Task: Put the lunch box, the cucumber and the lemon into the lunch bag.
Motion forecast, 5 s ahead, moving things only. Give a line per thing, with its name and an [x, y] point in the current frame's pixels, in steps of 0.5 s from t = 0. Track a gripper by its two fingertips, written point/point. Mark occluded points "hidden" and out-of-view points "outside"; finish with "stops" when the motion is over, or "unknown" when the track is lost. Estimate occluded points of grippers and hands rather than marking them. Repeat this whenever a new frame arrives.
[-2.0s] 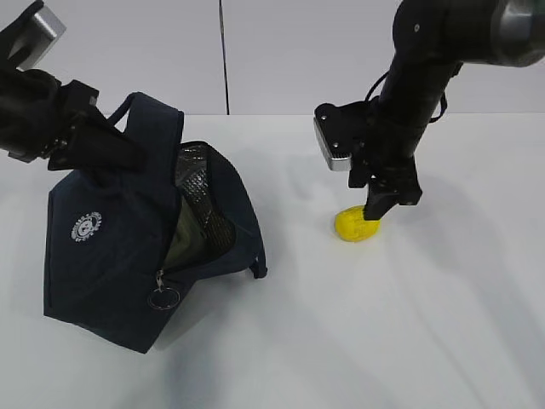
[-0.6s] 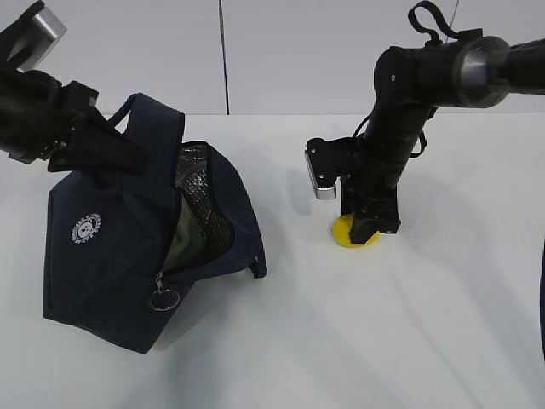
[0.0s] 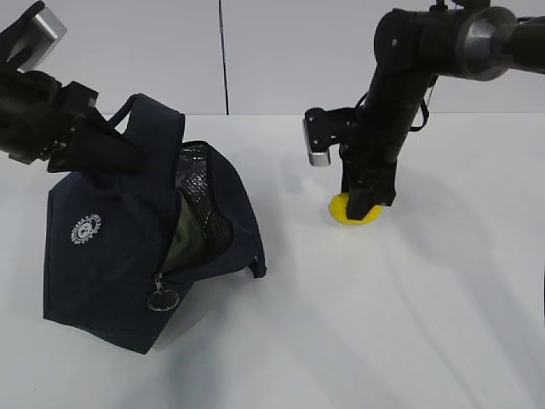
yellow lemon: [355, 209] [295, 157] [233, 112] hidden hidden hidden hidden hidden hidden hidden hidden
navy lunch bag: [145, 228] [145, 230] [147, 226] [156, 222] [164, 217] [172, 213] [170, 220] [167, 227] stops
robot's left gripper: [143, 166]/[144, 165] [144, 171]/[145, 170] [152, 157]/[154, 157] [165, 128]/[166, 127] [171, 116]/[172, 115] [172, 115]/[173, 114] [168, 133]/[169, 131] stops
robot's right gripper: [352, 216]/[346, 199] [283, 161]/[291, 149] [221, 107]/[234, 108] [206, 132]/[219, 138] [173, 140]/[189, 148] [179, 149]/[202, 159] [239, 143]/[265, 141] [290, 173]/[310, 186] [274, 188]/[288, 207] [263, 199]/[275, 217] [260, 212]/[261, 215]

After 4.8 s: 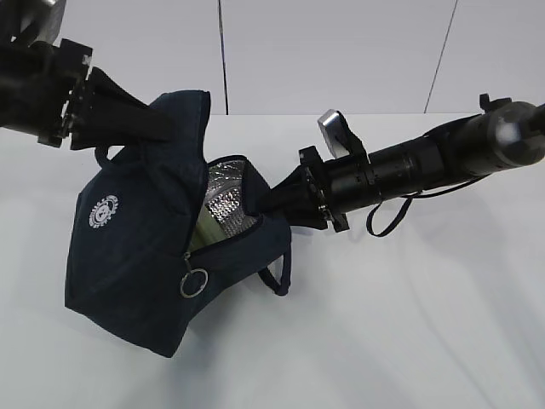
navy lunch bag: [167, 228] [179, 228] [241, 215] [301, 196] [329, 164] [318, 168] [314, 168] stops
robot's left gripper: [168, 133]/[169, 132] [165, 141]/[166, 140] [192, 157]/[193, 156] [260, 149]/[261, 148] [275, 134]/[277, 134] [278, 131]/[280, 131] [271, 136]/[272, 136] stops
robot's right gripper: [256, 207]/[264, 219] [265, 213]/[265, 213] [305, 168]/[305, 168] [344, 137]/[344, 137] [349, 86]/[349, 86] [346, 110]/[346, 110] [343, 107]/[343, 107] [335, 102]/[342, 106] [347, 96]/[362, 100] [414, 67]/[435, 64] [463, 87]/[487, 81]

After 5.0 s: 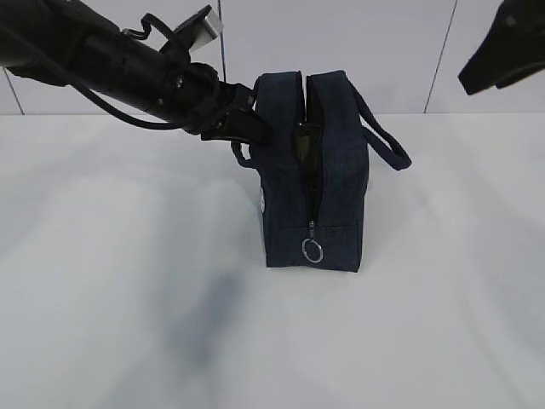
robot's right gripper: [463, 87]/[487, 81] [407, 210]/[422, 203] [386, 281]/[396, 262] [354, 299]/[357, 271] [337, 278]/[345, 254] [329, 289]/[336, 264] [310, 284]/[316, 259] [295, 280]/[303, 257] [293, 273]/[303, 255] [292, 264]/[300, 249] [293, 260]/[299, 249]

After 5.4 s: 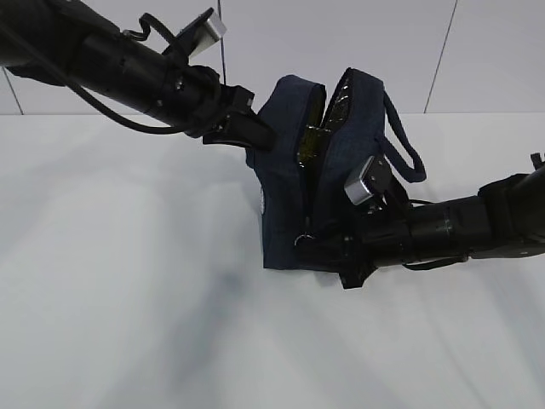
robot's left gripper: [273, 143]/[275, 143] [273, 143]/[275, 143] [272, 141]/[273, 141] [268, 142]/[279, 140] [266, 140]/[288, 140] [266, 112]/[281, 118] [167, 144]/[171, 166] [51, 65]/[60, 91] [25, 116]/[45, 143] [149, 185]/[169, 194] [222, 192]/[237, 199]
robot's right gripper: [295, 254]/[297, 251] [297, 252]/[297, 252] [305, 259]/[305, 259] [312, 259]/[312, 259] [313, 263]/[313, 263] [313, 266]/[313, 266] [314, 267]/[314, 267] [314, 261]/[314, 261] stops

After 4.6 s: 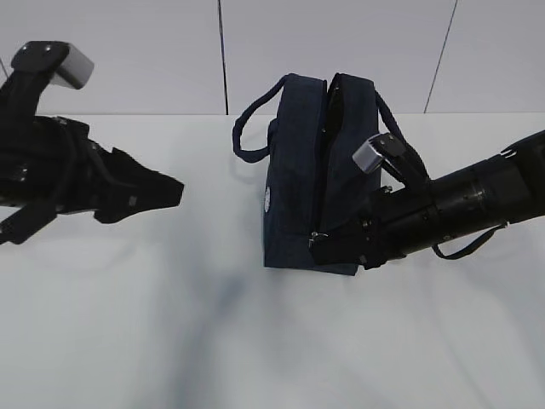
robot's left gripper: [162, 183]/[181, 191] [232, 194]/[246, 202] [271, 183]/[285, 190] [276, 182]/[291, 190] [293, 182]/[306, 190] [297, 191]/[298, 191] [297, 194]/[297, 194] stops
robot's right gripper: [312, 257]/[312, 257] [312, 258]/[312, 258] [311, 258]/[311, 258] [311, 258]/[311, 258] [311, 258]/[311, 258] [313, 263]/[313, 263] [326, 260]/[326, 260] [329, 243]/[329, 243] [328, 221]/[328, 221] [327, 176]/[327, 176] [331, 126]/[331, 126]

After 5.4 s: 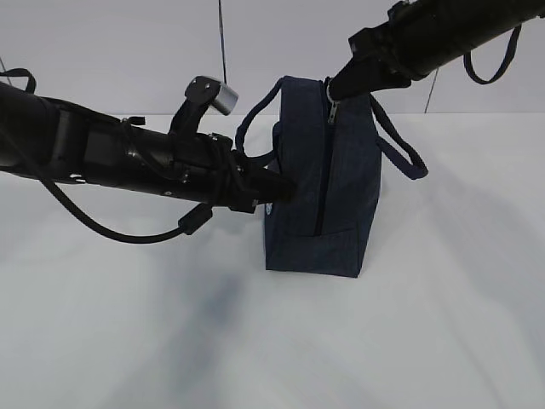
navy lunch bag: [323, 176] [322, 176] [323, 177] [323, 179] [323, 180] [312, 166] [286, 151] [269, 143] [266, 141] [267, 141] [240, 137]
robot's left gripper: [294, 192]/[294, 192] [293, 195]/[293, 195] [293, 199]/[293, 199] [292, 199]/[292, 199] [288, 196]/[288, 196] [268, 174]/[268, 174] [215, 127]/[215, 127] [187, 108]/[187, 108] [198, 107]/[198, 107] [201, 107]/[201, 107] [159, 104]/[159, 104]
robot's right gripper: [333, 92]/[333, 92] [315, 66]/[315, 66] [325, 61]/[325, 61] [327, 73]/[327, 73] [333, 97]/[333, 97] [336, 92]/[336, 92] [352, 94]/[352, 94] [353, 97]/[353, 97] [340, 129]/[340, 129] [339, 136]/[339, 136] [334, 119]/[342, 123]

